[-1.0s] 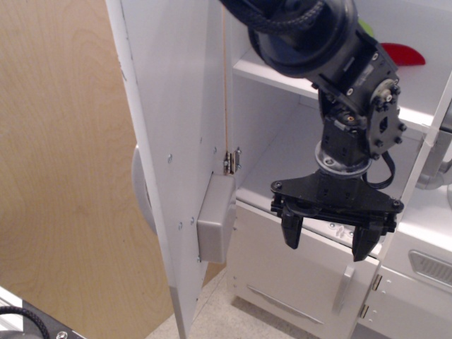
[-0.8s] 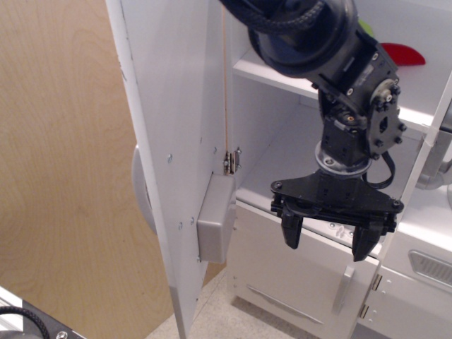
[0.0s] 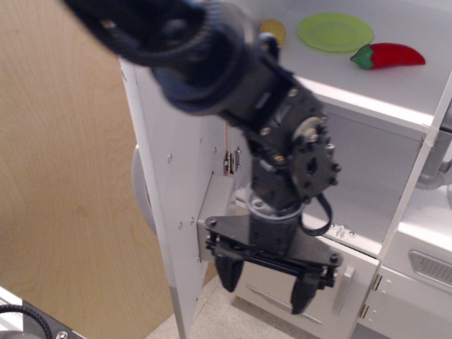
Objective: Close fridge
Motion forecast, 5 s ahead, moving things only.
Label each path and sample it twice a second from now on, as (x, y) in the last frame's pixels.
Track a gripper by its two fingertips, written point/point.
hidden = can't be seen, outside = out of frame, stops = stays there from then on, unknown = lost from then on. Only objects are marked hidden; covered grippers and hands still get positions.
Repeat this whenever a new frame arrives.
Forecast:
white fridge door with silver handle and dispenser: (181, 133) (181, 133) (181, 133) (181, 133) (181, 133) (243, 136) (305, 134) (320, 130) (327, 126) (329, 122) (331, 117)
black two-finger gripper: (230, 292)/(296, 314) (161, 283)/(224, 312) (98, 261)/(157, 296) (65, 213)/(121, 245) (48, 178)/(104, 203) (123, 175)/(180, 196) (201, 150)/(260, 161) (238, 132)/(296, 137) (260, 115)/(316, 117) (269, 107)/(324, 107) (280, 96)/(333, 95)

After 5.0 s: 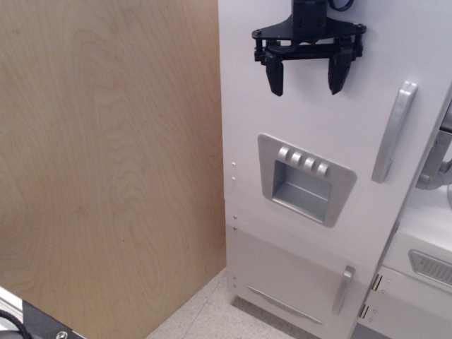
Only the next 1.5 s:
black two-finger gripper: (280, 96)/(333, 95) (282, 93)/(336, 90) (275, 105)/(329, 104) (256, 133)/(314, 136)

